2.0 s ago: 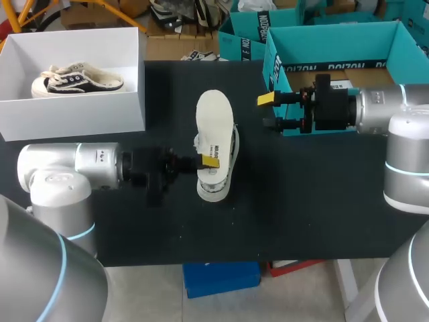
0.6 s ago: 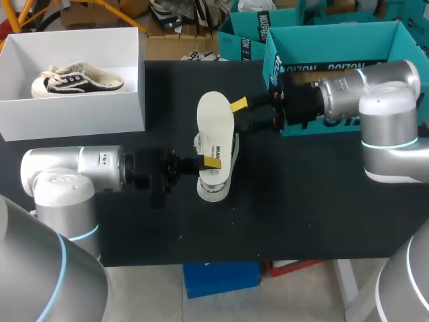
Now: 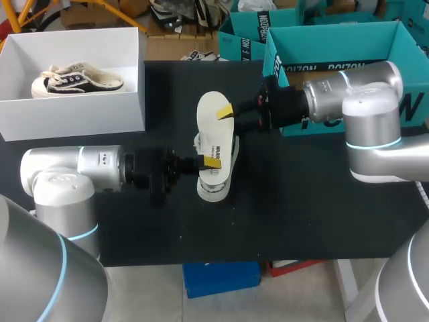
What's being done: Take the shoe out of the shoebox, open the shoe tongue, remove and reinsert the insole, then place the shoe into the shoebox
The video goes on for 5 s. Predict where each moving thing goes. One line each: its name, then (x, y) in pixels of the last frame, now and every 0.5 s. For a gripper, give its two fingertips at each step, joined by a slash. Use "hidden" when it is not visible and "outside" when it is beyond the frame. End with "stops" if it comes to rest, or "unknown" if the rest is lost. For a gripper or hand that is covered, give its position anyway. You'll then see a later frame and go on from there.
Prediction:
robot's left gripper: (220, 165)/(220, 167) (220, 165)/(220, 166) (211, 148)/(206, 161) (207, 141)/(188, 156) (223, 132)/(196, 141) (230, 132)/(195, 136) (230, 134)/(190, 136) (234, 136)/(193, 138) (232, 115)/(193, 115) (234, 96)/(196, 95) (235, 86)/(197, 86)

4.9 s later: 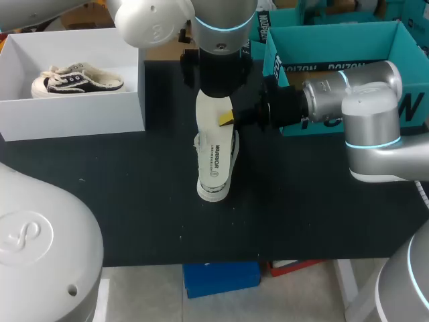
robot's left gripper: (234, 86)/(197, 86) (235, 100)/(196, 100) (227, 125)/(188, 127) (227, 144)/(187, 147) (226, 154)/(186, 157) (224, 127)/(185, 128) (229, 96)/(191, 98) (229, 80)/(193, 83) (227, 78)/(192, 88) (199, 99)/(169, 118) (183, 113)/(165, 137)

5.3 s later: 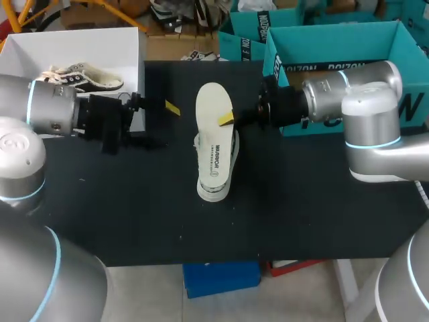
white insole: (214, 134) (214, 134) (214, 134) (214, 134) (215, 135) (216, 137) (212, 146) (201, 169) (192, 184) stops
robot's left gripper: (179, 115)/(170, 142) (174, 120)/(177, 146) (188, 124)/(189, 148) (202, 118)/(202, 141) (209, 119)/(208, 130) (212, 128)/(212, 130) (211, 138)/(211, 139) (198, 162)/(197, 164) (192, 178)/(191, 179) stops
robot's right gripper: (217, 123)/(217, 124) (217, 123)/(217, 124) (217, 123)/(217, 124) (217, 123)/(217, 124) (217, 123)/(217, 124) (217, 123)/(217, 124) (225, 120)/(229, 130) (239, 124)/(251, 143) (251, 134)/(269, 156) (260, 140)/(280, 163) (261, 142)/(281, 165)

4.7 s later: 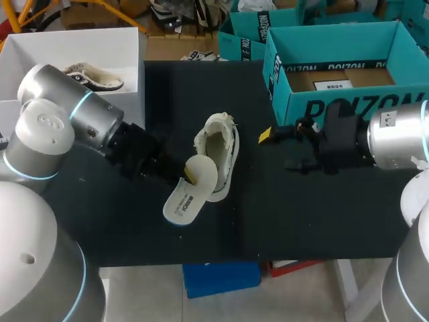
white insole: (191, 190) (195, 184) (202, 180) (204, 176) (207, 171) (209, 167) (211, 164) (211, 168) (211, 167) (214, 164) (215, 160)
robot's left gripper: (193, 183)/(192, 184) (198, 177)/(197, 178) (204, 174)/(203, 175) (207, 167)/(206, 168) (213, 161)/(212, 162) (209, 162)/(208, 163) (213, 158)/(212, 159) (218, 151)/(209, 160) (213, 162)/(204, 170) (206, 171)/(205, 172) (208, 165)/(207, 165)

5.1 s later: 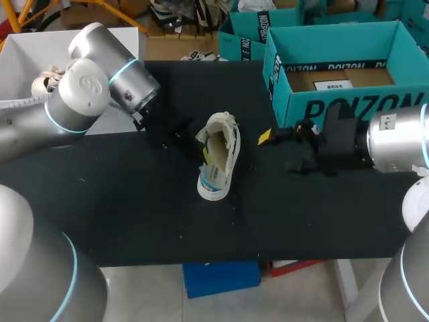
robot's left gripper: (209, 164)/(208, 164) (211, 162)/(210, 162) (211, 160)/(211, 161) (216, 164)/(207, 172) (210, 174)/(208, 176) (210, 171)/(209, 171) (214, 167)/(213, 168) (220, 164)/(210, 171) (210, 158)/(201, 164) (199, 168)/(198, 168) (208, 176)/(208, 176)

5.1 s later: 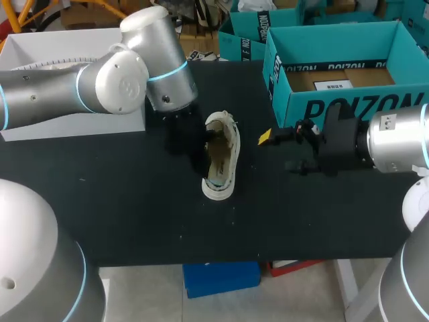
robot's left gripper: (209, 178)/(209, 178) (212, 172)/(212, 172) (214, 173)/(214, 173) (214, 181)/(214, 181) (220, 181)/(220, 181) (216, 156)/(215, 156) (199, 131)/(175, 142) (188, 126)/(167, 141) (194, 119)/(194, 120) (216, 114)/(216, 114) (215, 134)/(215, 134)

